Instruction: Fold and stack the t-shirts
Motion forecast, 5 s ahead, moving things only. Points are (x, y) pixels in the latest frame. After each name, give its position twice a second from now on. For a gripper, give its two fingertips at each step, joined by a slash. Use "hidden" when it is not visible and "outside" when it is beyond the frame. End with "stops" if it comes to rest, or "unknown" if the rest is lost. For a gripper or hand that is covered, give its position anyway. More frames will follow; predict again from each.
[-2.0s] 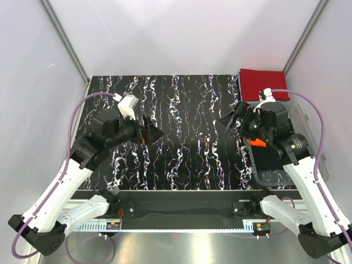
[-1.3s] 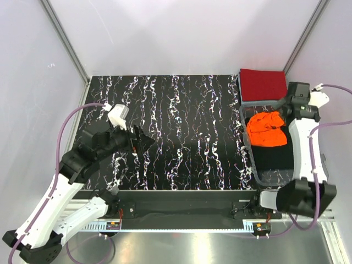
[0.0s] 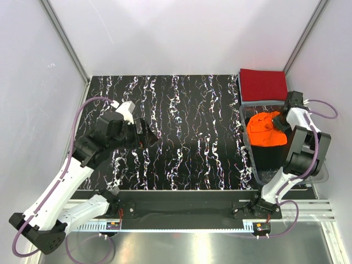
orange t-shirt: (266, 130) (283, 101) (251, 112) (208, 129) (198, 140) (181, 135) (173, 146) stops
robot's left gripper: (141, 139)/(158, 139) (139, 140)/(157, 140) (136, 138)/(153, 138) (133, 138)/(150, 137) (138, 143)/(155, 140) (128, 134)/(145, 130) (131, 137)/(148, 133) (144, 155)/(157, 152) (152, 173)/(161, 170) (156, 174)/(163, 172) (159, 170)/(159, 170)
robot's right gripper: (276, 129)/(276, 129) (301, 85)/(301, 85) (267, 54)/(267, 54) (213, 88)/(213, 88) (186, 101)/(186, 101) (168, 112)/(168, 112) (171, 106)/(171, 106) (182, 101)/(186, 105) (189, 103)/(197, 110) (194, 113)/(202, 119) (197, 123)/(204, 129)

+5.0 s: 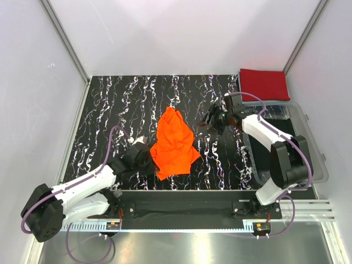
orange t-shirt: (173, 147) (172, 144) (168, 141) (167, 135) (167, 103) (176, 116) (182, 130) stops
robot's left gripper: (159, 169)/(159, 169) (144, 113)/(144, 113) (124, 113)/(124, 113) (123, 114)/(123, 114) (105, 69)/(105, 69) (116, 123)/(116, 123) (117, 140)/(117, 140) (119, 148)/(119, 148) (119, 142)/(119, 142) (125, 140)/(125, 140) (127, 139)/(127, 139)
robot's right gripper: (198, 126)/(205, 131) (196, 139)/(203, 144) (193, 152)/(200, 155) (197, 154)/(197, 154) (226, 82)/(226, 82) (227, 121)/(227, 121) (225, 142)/(226, 142) (224, 146)/(230, 149) (223, 162)/(227, 167) stops

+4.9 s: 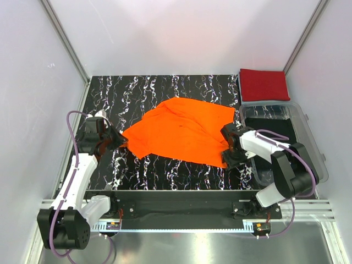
orange t-shirt: (183, 131) (183, 131) (180, 124) (142, 117) (158, 130) (161, 119) (147, 82) (163, 114) (167, 129) (167, 127) (167, 124)
robot's left gripper: (127, 139)/(127, 139) (126, 139)/(126, 139) (112, 114)/(112, 114) (67, 82)/(67, 82) (76, 87)/(76, 87) (102, 64)/(102, 64) (93, 71)/(93, 71) (119, 152)/(119, 152) (110, 156)/(110, 156) (110, 147)/(110, 147) (119, 133)/(119, 133)
robot's right gripper: (224, 163)/(227, 169) (227, 165)/(227, 166) (232, 141)/(232, 141) (247, 96)/(247, 96) (247, 91)/(247, 91) (215, 62)/(215, 62) (229, 65)/(229, 65) (220, 138)/(220, 138) (221, 150)/(221, 150) (221, 145)/(221, 145) (224, 140)/(224, 140)

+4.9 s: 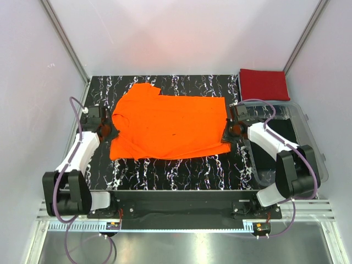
robot's left gripper: (117, 135)/(117, 135) (118, 121)/(118, 121) (122, 122)/(122, 122) (123, 117)/(123, 117) (126, 114)/(126, 114) (118, 113)/(122, 111) (104, 127)/(107, 125) (112, 136)/(114, 135) (116, 137)/(116, 137) (105, 143)/(105, 143) (95, 143)/(98, 140)
robot's right gripper: (223, 141)/(223, 141) (224, 131)/(224, 131) (226, 132)/(226, 132) (227, 135)/(227, 135) (229, 135)/(229, 135) (226, 132)/(227, 132) (222, 138)/(223, 139) stops

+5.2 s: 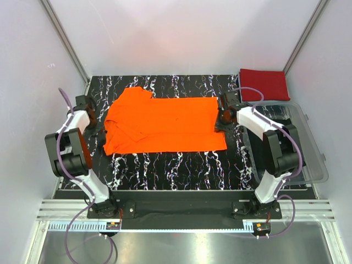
robot's left gripper: (98, 135)/(100, 133) (103, 128)/(106, 127) (103, 123)/(103, 123) (100, 119)/(102, 119) (94, 120)/(98, 118) (110, 148)/(113, 146) (103, 155)/(106, 147) (106, 153)/(105, 147) (105, 152)/(103, 145) (106, 149)/(104, 144) (107, 145)/(107, 145)
robot's right gripper: (216, 131)/(216, 131) (205, 125)/(206, 125) (205, 124)/(205, 124) (206, 121)/(206, 121) (210, 121)/(210, 121) (209, 137)/(209, 138) stops

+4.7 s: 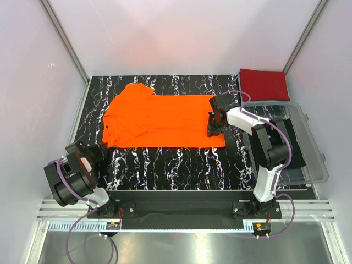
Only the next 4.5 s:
robot's left gripper: (108, 147)/(106, 143) (104, 146)/(104, 146) (102, 147)/(102, 145) (100, 149)/(100, 146) (104, 149)/(104, 147) (104, 147)/(104, 147) (100, 144)/(100, 144) (95, 142)/(95, 142) (96, 141)/(96, 140) (94, 135)/(97, 129)
robot's right gripper: (208, 135)/(209, 135) (211, 135)/(211, 135) (214, 138)/(214, 138) (210, 137)/(210, 137) (206, 140)/(206, 140) (208, 142)/(208, 142) (209, 143)/(209, 143) stops

